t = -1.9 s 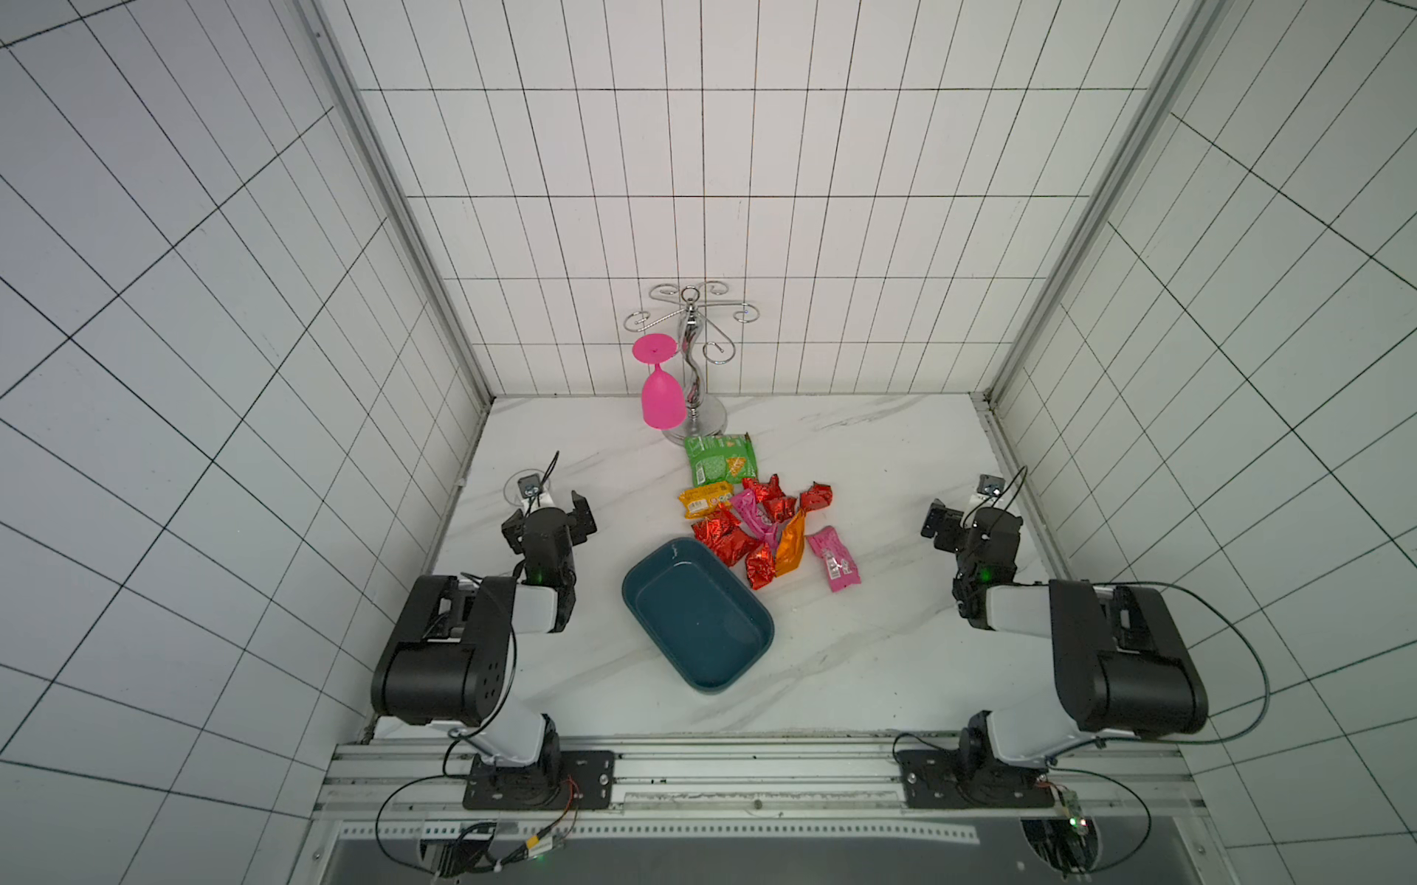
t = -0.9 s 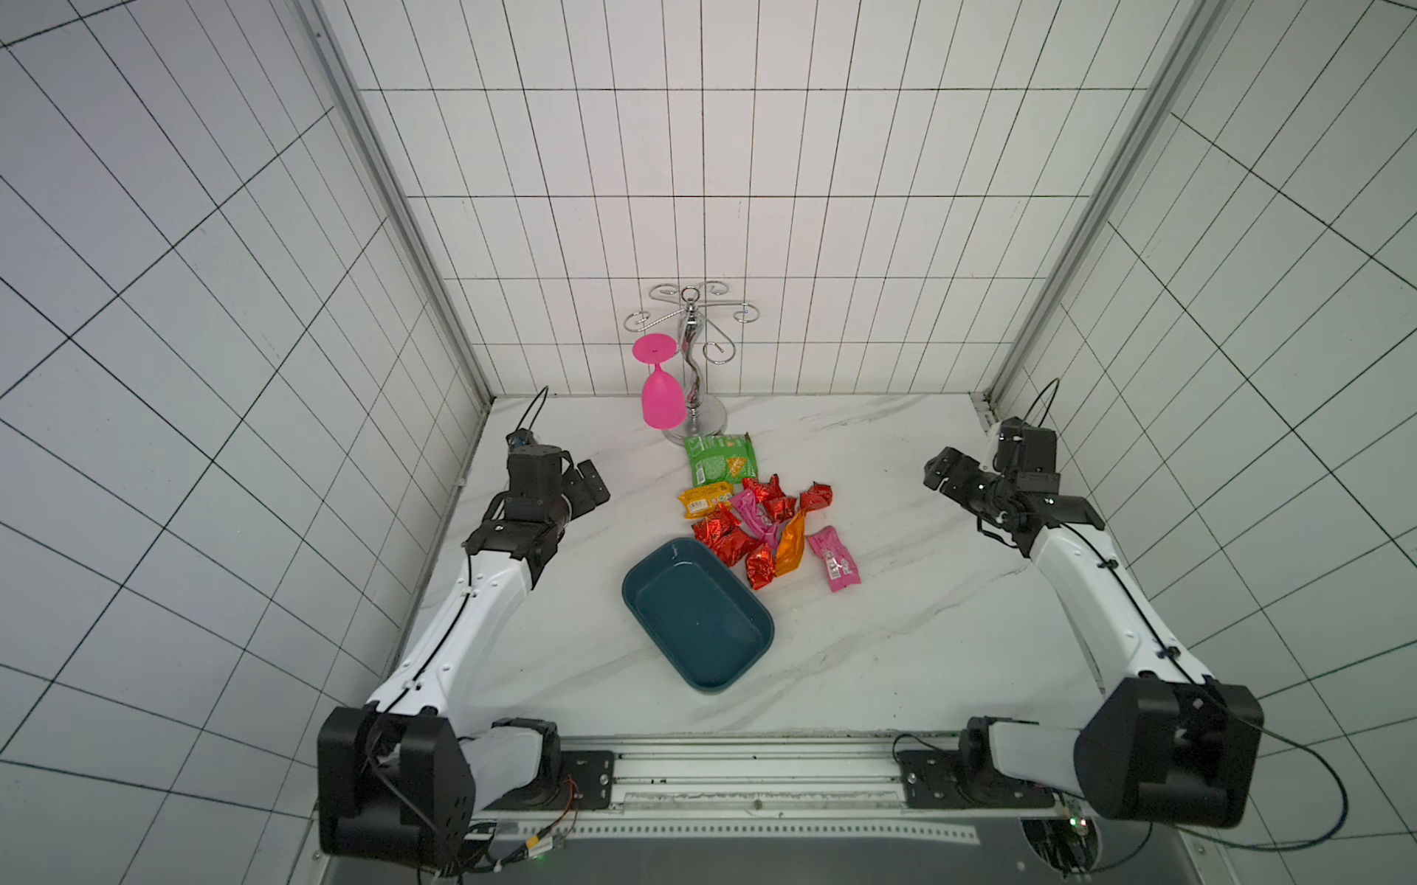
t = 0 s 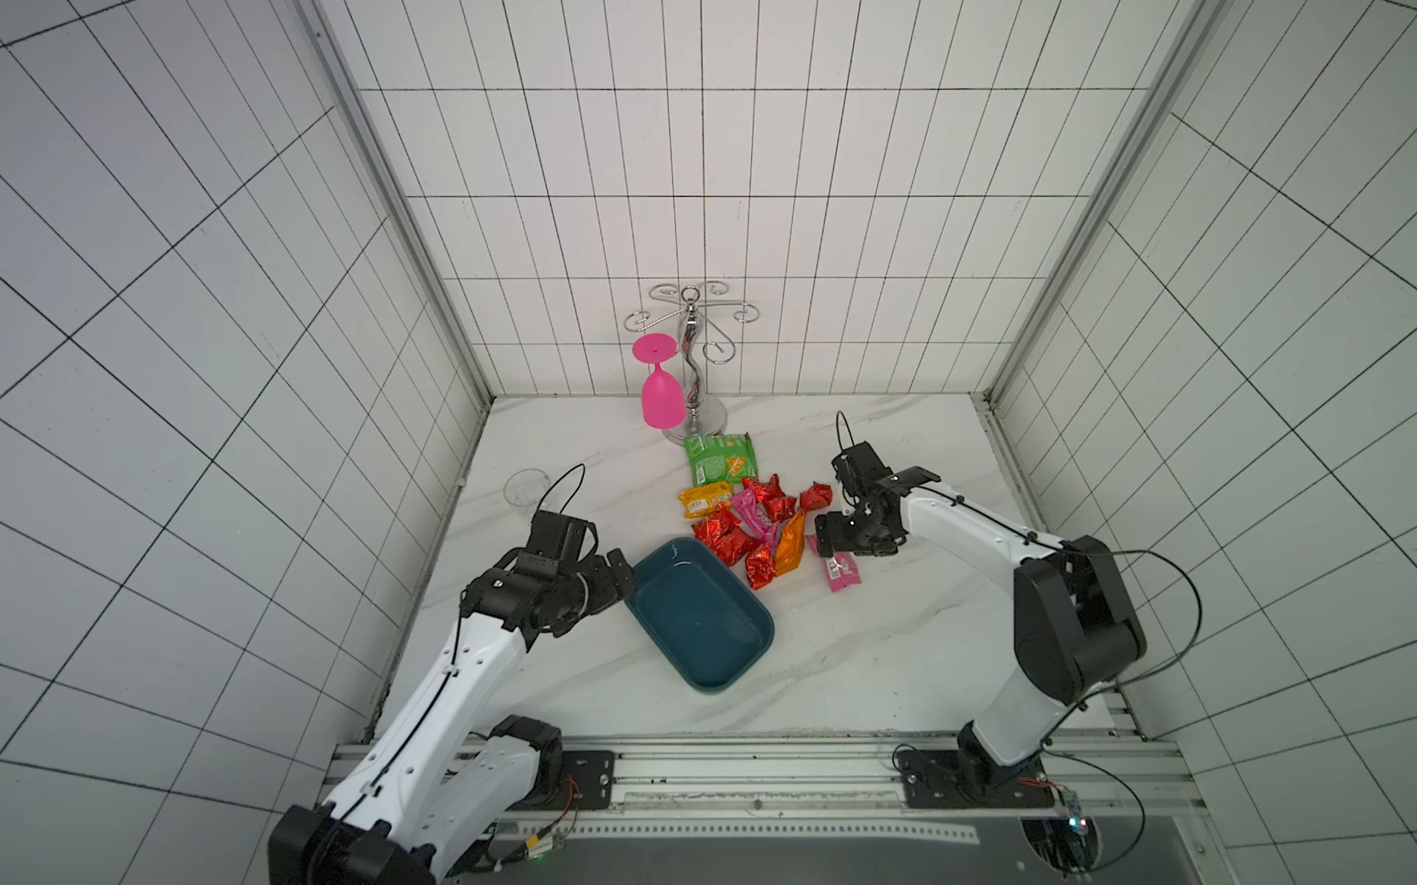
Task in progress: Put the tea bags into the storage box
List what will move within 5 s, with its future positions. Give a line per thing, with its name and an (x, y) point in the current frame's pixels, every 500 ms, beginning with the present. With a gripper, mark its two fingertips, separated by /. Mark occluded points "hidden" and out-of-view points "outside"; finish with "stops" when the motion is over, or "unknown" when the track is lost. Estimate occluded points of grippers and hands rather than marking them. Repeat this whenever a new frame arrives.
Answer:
pink and white tea bag: (832, 558) (837, 558) (824, 554) (733, 592) (711, 607) stops
orange tea bag: (790, 542) (790, 542) (790, 542) hidden hidden (790, 542) (790, 545) (794, 543) (759, 558) (690, 610) (672, 629)
robot's left gripper: (586, 606)/(634, 576) (586, 611)/(634, 579) (590, 606)/(635, 570) (570, 603)/(612, 561) (558, 612)/(602, 570) (572, 608)/(618, 571) (590, 619)/(637, 587) (586, 620)/(634, 587) stops
robot's right gripper: (819, 549)/(862, 548) (822, 553)/(841, 551) (822, 539)/(834, 537) (718, 588)/(728, 580) (697, 610)/(715, 595) (748, 529)/(783, 525) (793, 533)/(821, 539) (796, 546)/(797, 547) (786, 536)/(788, 536) (694, 603)/(698, 599) (699, 577)/(718, 563)

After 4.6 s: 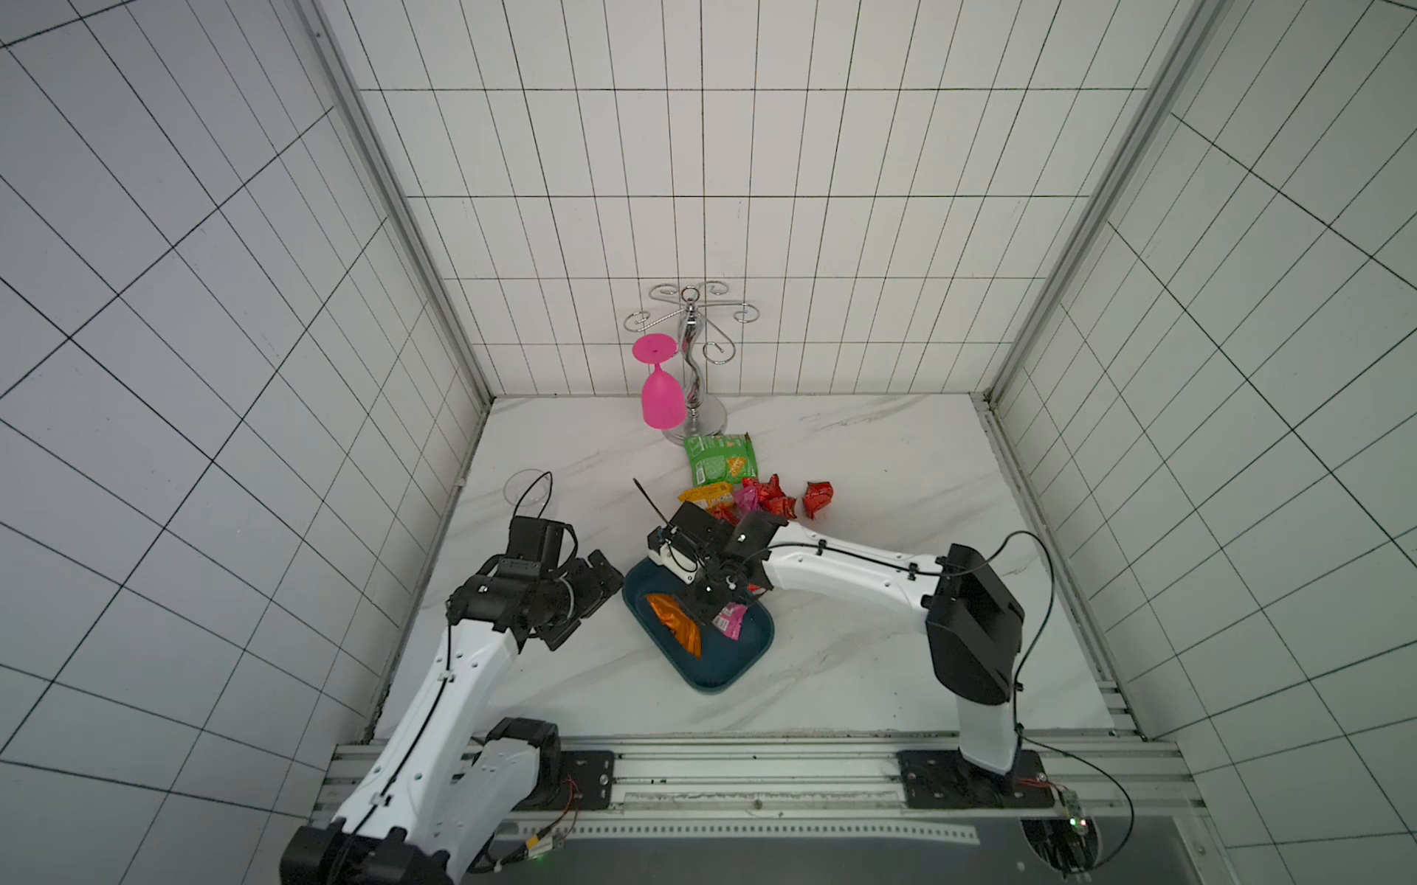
red foil tea bag: (757, 569) (757, 569) (757, 569) (758, 569) (764, 567) (772, 561) (730, 618) (720, 645) stops
robot's right gripper: (687, 611)/(696, 601) (720, 553)/(742, 541) (764, 543)/(801, 541) (747, 563)/(776, 562) (753, 561)/(763, 561) (761, 552)/(772, 549) (711, 621)/(720, 613) (696, 624)/(713, 608) (738, 541)/(759, 531) (742, 525)/(763, 517) (756, 524)/(758, 523)

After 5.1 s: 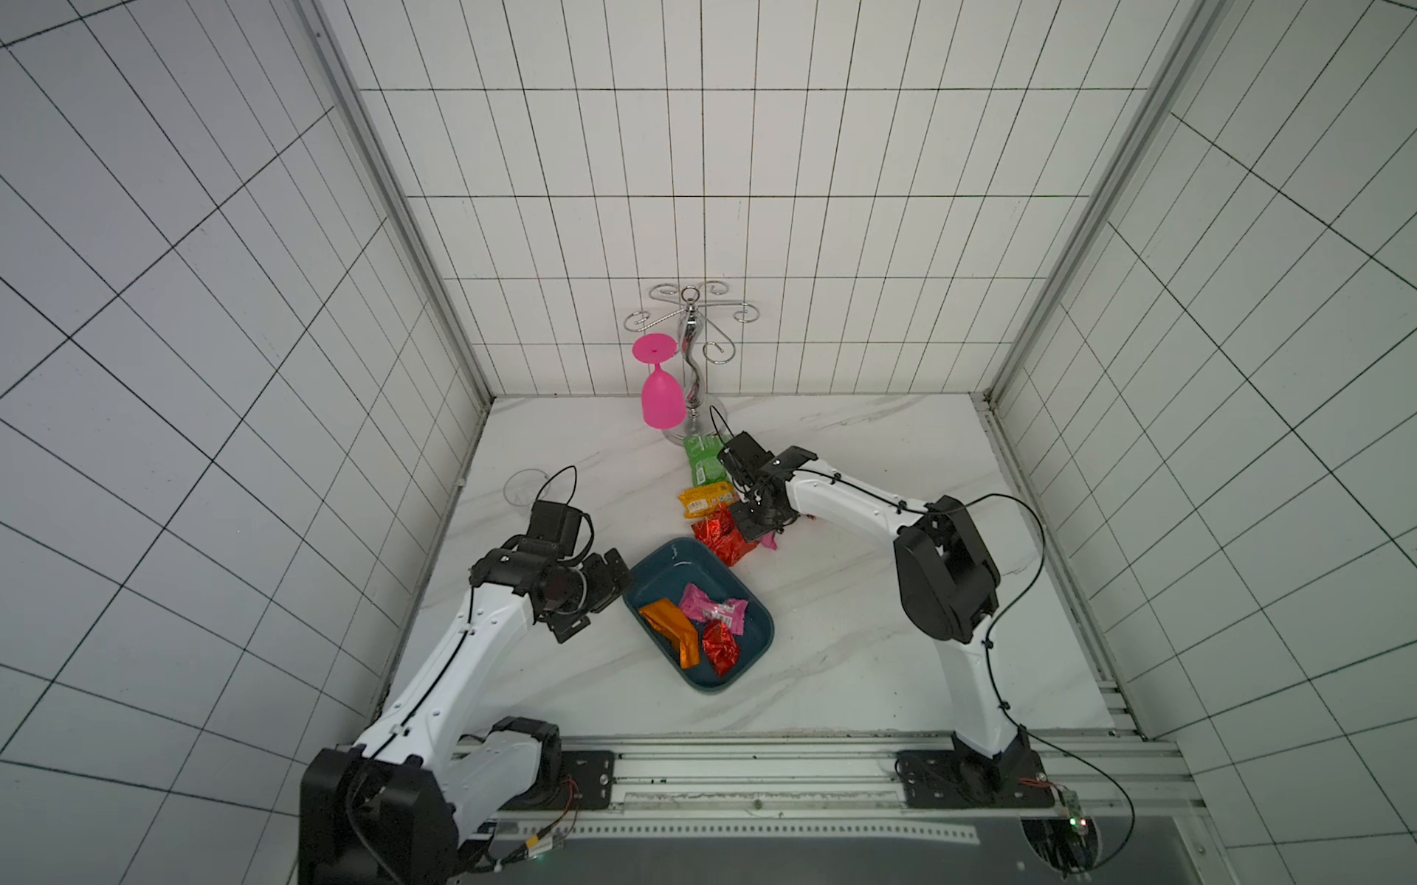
pink tea bag: (757, 520) (751, 527) (712, 575) (681, 601) (688, 618) stops
red foil tea bag: (733, 544) (733, 544) hidden hidden (733, 544) (733, 544) (733, 544) (739, 536) (753, 523) (713, 551) (679, 579)
robot's right gripper: (757, 524)/(758, 524) (760, 517)/(761, 517) (710, 580)/(711, 579) (681, 611)/(689, 603) (714, 537)/(736, 525) (729, 541)/(761, 526) (716, 549)/(749, 534) (731, 539)/(748, 532) (747, 523)/(761, 517) (713, 547)/(728, 538) (673, 577)/(696, 565)

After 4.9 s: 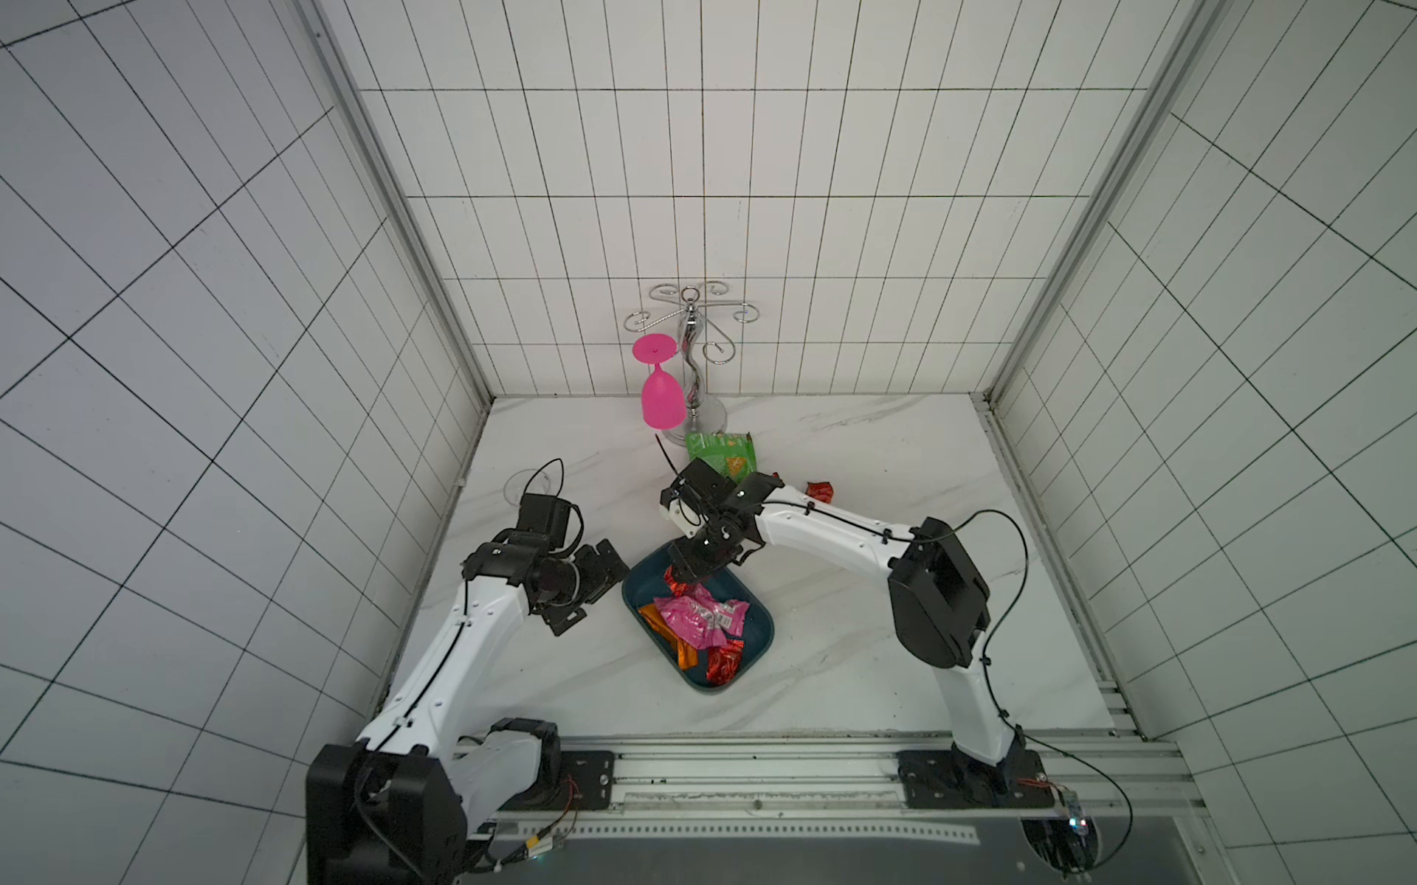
red foil tea bag: hidden (713, 527) (713, 527) (712, 527) (718, 519) (741, 514) (736, 598) (728, 629) stops
robot's left gripper: (586, 611)/(628, 572) (586, 610)/(629, 572) (585, 600)/(629, 564) (578, 610)/(623, 574) (577, 608)/(623, 572) (579, 604)/(623, 567) (593, 617)/(634, 577) (595, 615)/(637, 576) (595, 580)/(640, 546) (595, 568)/(640, 537) (589, 567)/(634, 535)
robot's right gripper: (674, 577)/(695, 565) (687, 534)/(721, 522) (707, 513)/(747, 510) (700, 519)/(737, 518) (712, 517)/(726, 516) (736, 491)/(749, 489) (733, 593)/(745, 585) (710, 604)/(738, 586) (763, 525)/(798, 518) (777, 494)/(812, 492) (765, 509)/(803, 506)

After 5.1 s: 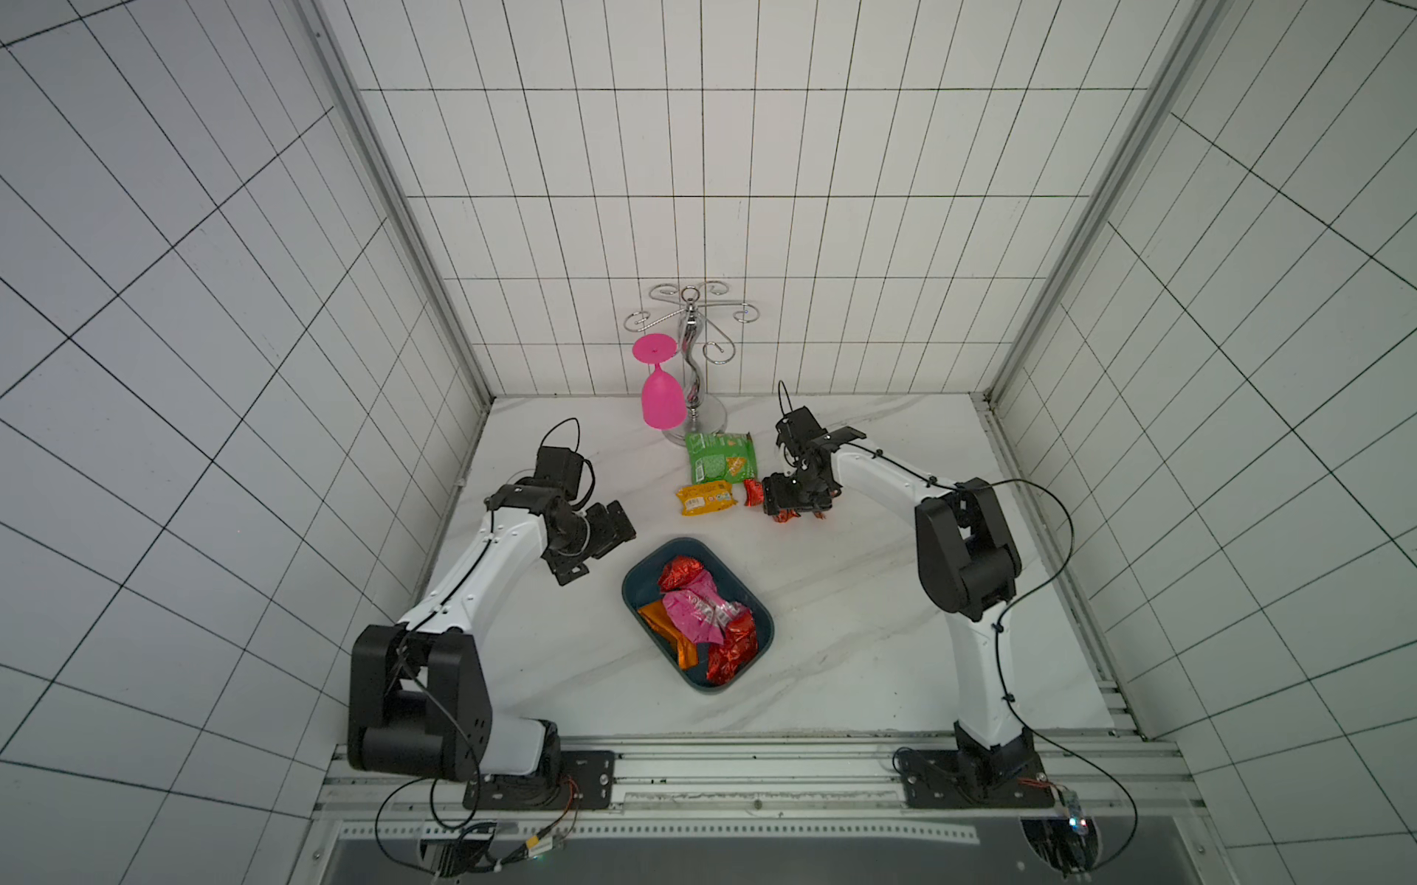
red foil tea bag: (784, 507) (790, 511) (724, 537) (658, 562) (654, 574) stops
red foil tea bag: (821, 498) (821, 498) (821, 498) (821, 498) (821, 498) hidden (821, 498) (821, 498) (818, 500) (781, 526) (736, 558)
robot's left gripper: (589, 568)/(634, 536) (587, 576)/(632, 543) (578, 576)/(622, 541) (562, 591)/(605, 552) (561, 589)/(604, 550) (579, 579)/(622, 542) (590, 547)/(634, 515) (599, 540)/(643, 512) (602, 540)/(645, 511) (602, 546)/(645, 516) (605, 552)/(647, 521)
robot's right gripper: (766, 509)/(801, 507) (780, 513)/(797, 512) (715, 529)/(732, 524) (651, 561)/(667, 554) (638, 575)/(666, 561) (704, 514)/(736, 505) (800, 480)/(839, 485) (817, 488)/(850, 495) (815, 489)/(831, 493) (825, 487)/(832, 488) (731, 538)/(738, 536)

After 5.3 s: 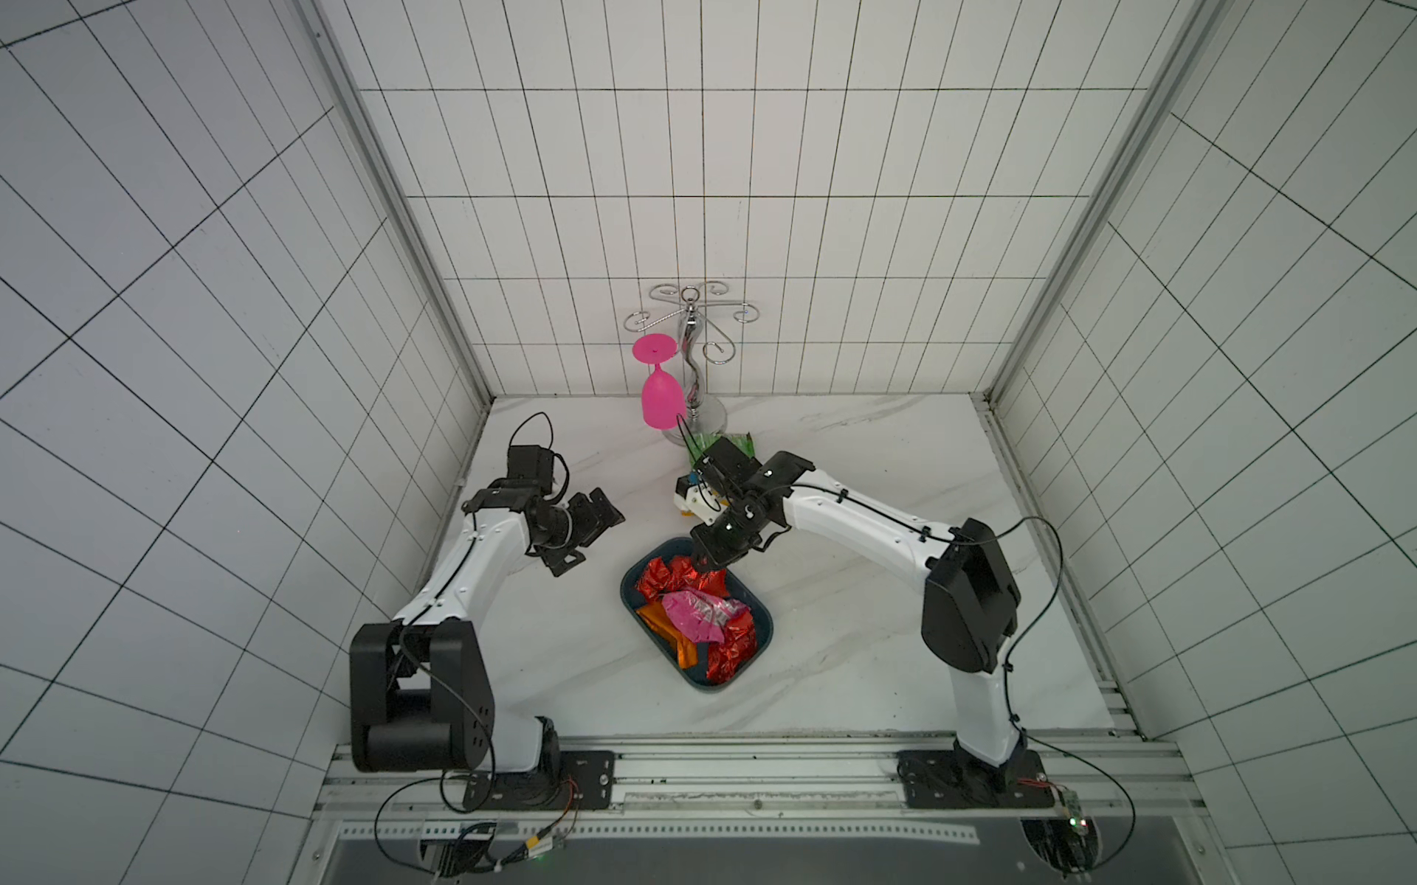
red foil tea bag: hidden hidden (762, 489) (762, 489) (762, 489) (762, 489) (732, 535) (709, 602) (701, 639) stops
robot's right gripper: (696, 567)/(703, 564) (697, 547)/(723, 537) (768, 472)/(807, 471) (749, 475)/(792, 473) (739, 492)/(776, 489) (749, 489)/(768, 488) (731, 505)/(748, 498) (702, 608)/(713, 591) (689, 642)/(708, 605) (695, 586)/(726, 550) (708, 516)/(747, 503)

